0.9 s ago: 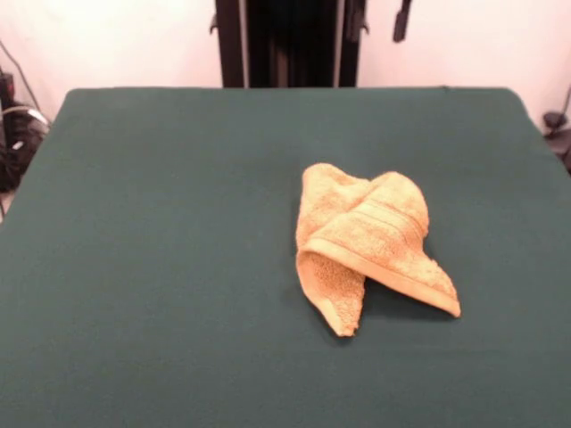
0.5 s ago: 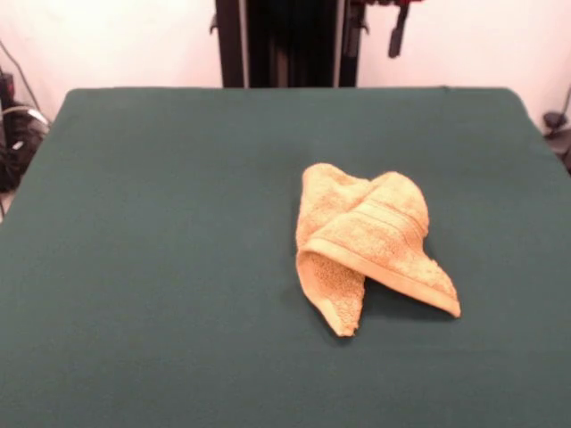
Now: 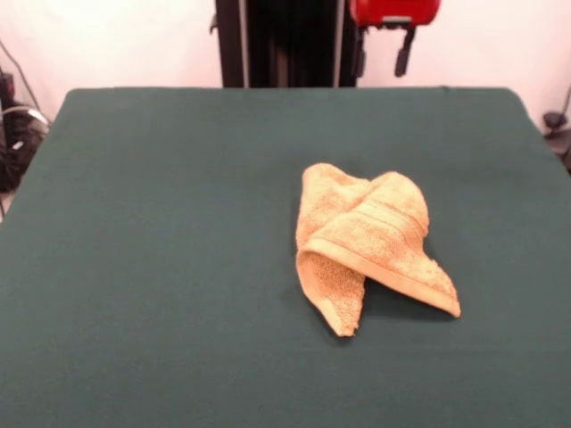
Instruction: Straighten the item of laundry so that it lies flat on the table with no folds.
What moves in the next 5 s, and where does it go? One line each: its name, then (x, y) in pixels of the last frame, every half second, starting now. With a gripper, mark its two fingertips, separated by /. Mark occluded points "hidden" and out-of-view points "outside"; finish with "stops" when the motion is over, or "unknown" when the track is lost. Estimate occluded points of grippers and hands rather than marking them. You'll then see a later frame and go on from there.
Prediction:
gripper: (394, 69)/(364, 68) (402, 88)/(371, 88) (405, 103)/(371, 103) (398, 112)/(364, 111) (412, 126)/(375, 124) (419, 143)/(380, 140) (421, 161)/(376, 154) (398, 134)/(350, 121) (370, 141)/(327, 128) (316, 166)/(277, 152) (347, 177)/(308, 164)

